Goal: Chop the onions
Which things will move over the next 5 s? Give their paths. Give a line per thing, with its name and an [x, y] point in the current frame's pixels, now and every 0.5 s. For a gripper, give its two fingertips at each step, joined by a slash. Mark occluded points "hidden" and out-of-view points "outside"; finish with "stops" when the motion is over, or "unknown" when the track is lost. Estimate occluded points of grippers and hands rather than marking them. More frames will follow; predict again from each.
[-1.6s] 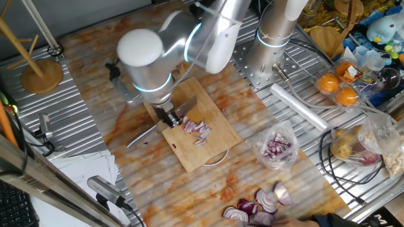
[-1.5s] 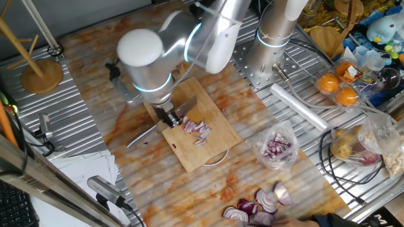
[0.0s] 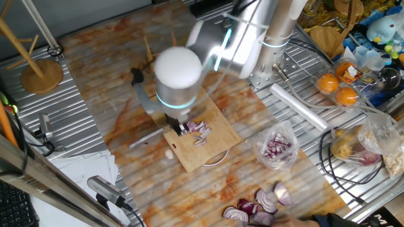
steel cleaver knife: [169, 125] [163, 101] [158, 77] [155, 73] [153, 66] [151, 55] [152, 47] [152, 47] [152, 48] [153, 49] [153, 53]
gripper: [175, 126]/[175, 126] [169, 97]/[169, 97] [163, 76]/[163, 75] [162, 78]/[162, 77] [161, 75]/[161, 75] [160, 54]/[159, 54] [159, 52]/[159, 52] [159, 53]/[159, 53] [159, 54]/[159, 54] [160, 55]/[160, 55] [161, 59]/[161, 59]

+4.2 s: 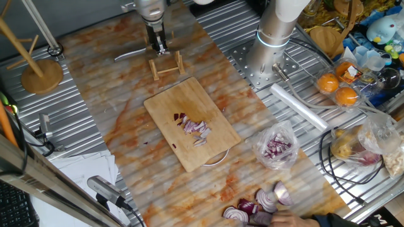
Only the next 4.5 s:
steel cleaver knife: [152, 48] [153, 50] [154, 55] [155, 59] [156, 61] stops
gripper: [159, 55]/[159, 54] [160, 57]/[160, 57] [161, 61]/[161, 61] [161, 64]/[161, 64] [161, 65]/[161, 65] [162, 66]/[161, 64] [162, 66]/[160, 62] [159, 57]/[157, 53] [149, 57]/[148, 55] [143, 74]/[143, 74]

